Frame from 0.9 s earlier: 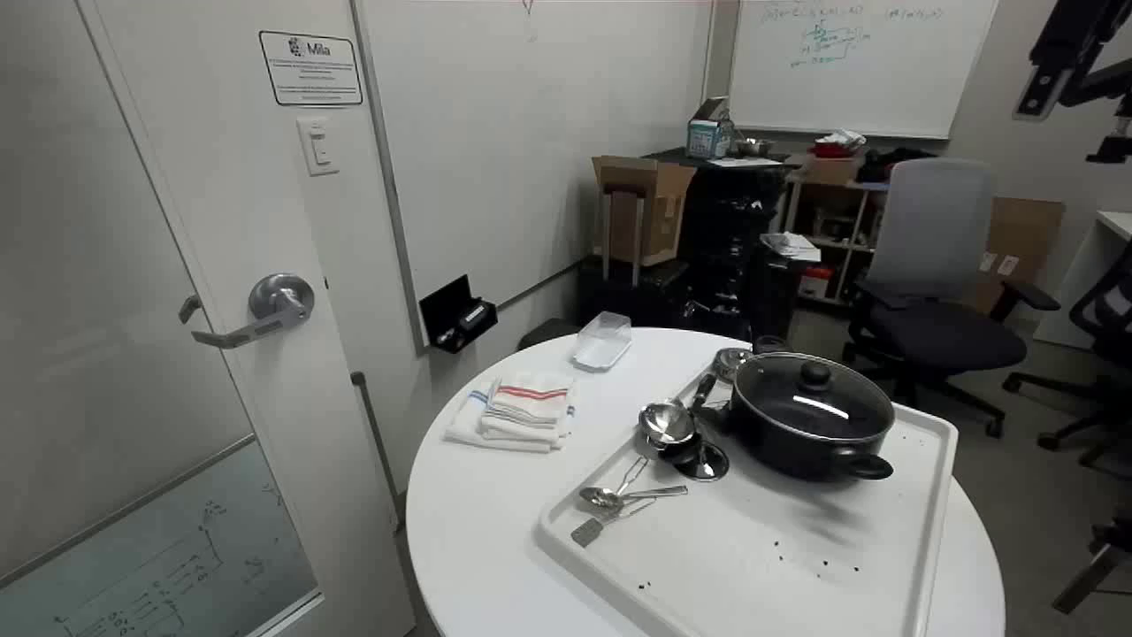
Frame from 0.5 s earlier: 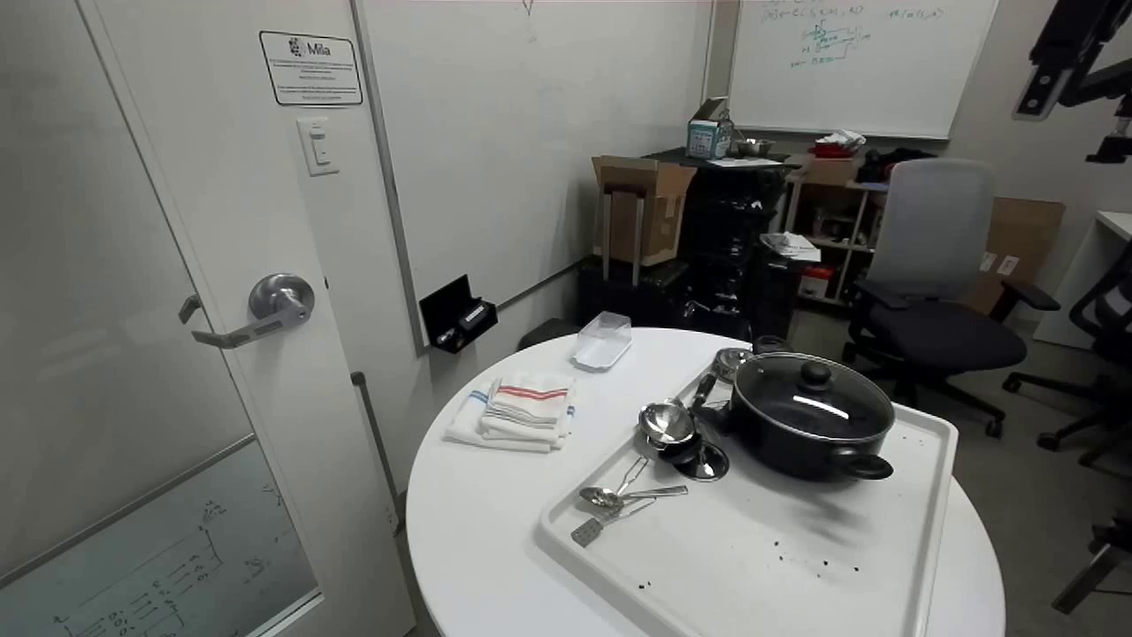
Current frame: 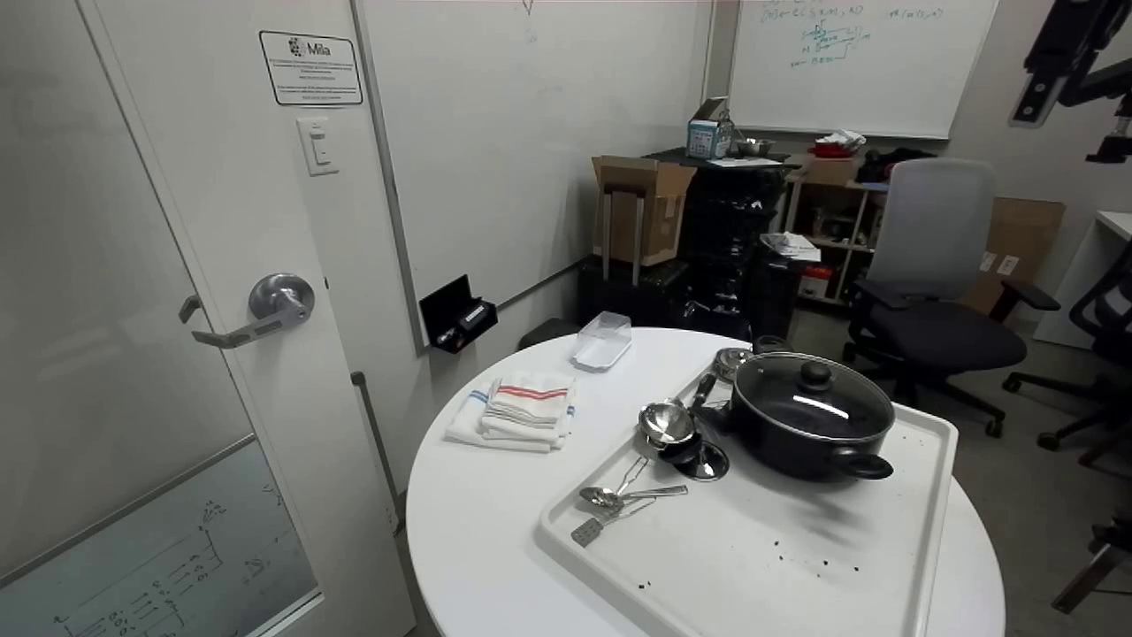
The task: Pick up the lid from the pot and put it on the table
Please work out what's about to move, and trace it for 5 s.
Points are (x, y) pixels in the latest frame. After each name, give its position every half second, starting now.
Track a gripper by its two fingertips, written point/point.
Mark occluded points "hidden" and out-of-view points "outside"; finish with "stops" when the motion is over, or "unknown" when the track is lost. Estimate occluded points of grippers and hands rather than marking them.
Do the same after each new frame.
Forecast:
gripper: (1050, 97)/(1017, 123) (1015, 138)/(982, 164) (955, 175)/(936, 202) (900, 209)/(895, 237) (859, 245)/(861, 272) (834, 276)/(840, 303) (823, 317)/(831, 345) (819, 343)/(827, 372) (822, 351)/(830, 380) (821, 363)/(827, 387) (822, 368)/(826, 384)

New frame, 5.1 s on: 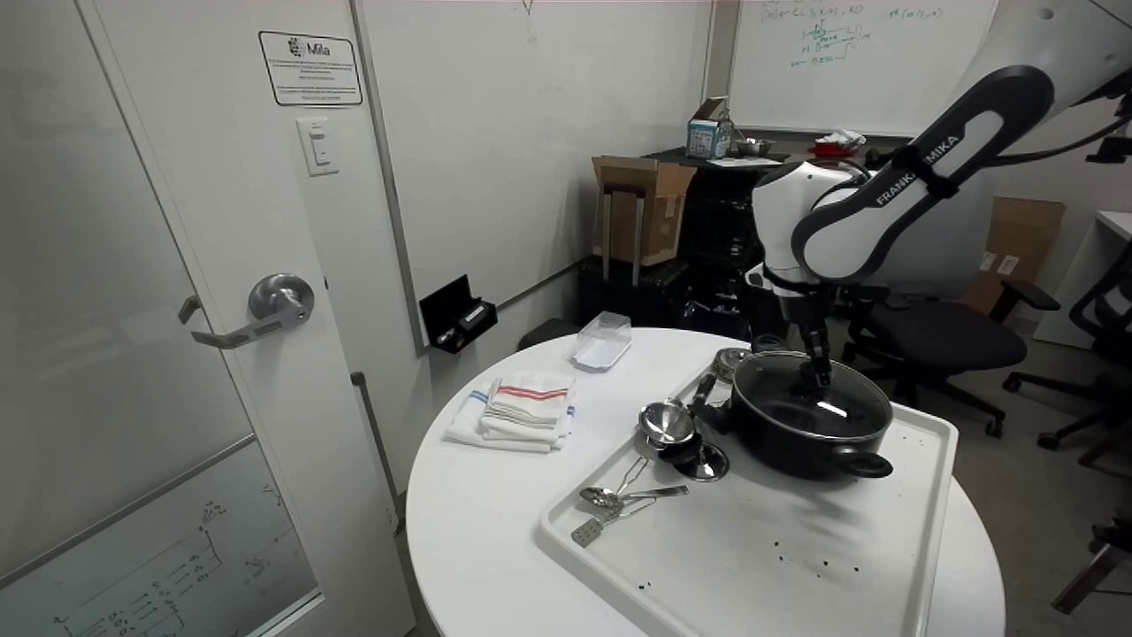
glass pot lid with black knob: (812, 395) (814, 392) (820, 386) (813, 375) (796, 401) (779, 427) (781, 458) (792, 493) (803, 528) (792, 549) (782, 557)
gripper: (822, 368)/(826, 384) (823, 366)/(827, 383) (833, 356)/(837, 373) (822, 345)/(826, 363) (794, 358)/(800, 380) (781, 385)/(790, 412) (781, 416)/(794, 446) (791, 456)/(807, 487) (793, 483)/(810, 515) (784, 505)/(802, 537) (776, 510)/(794, 542)

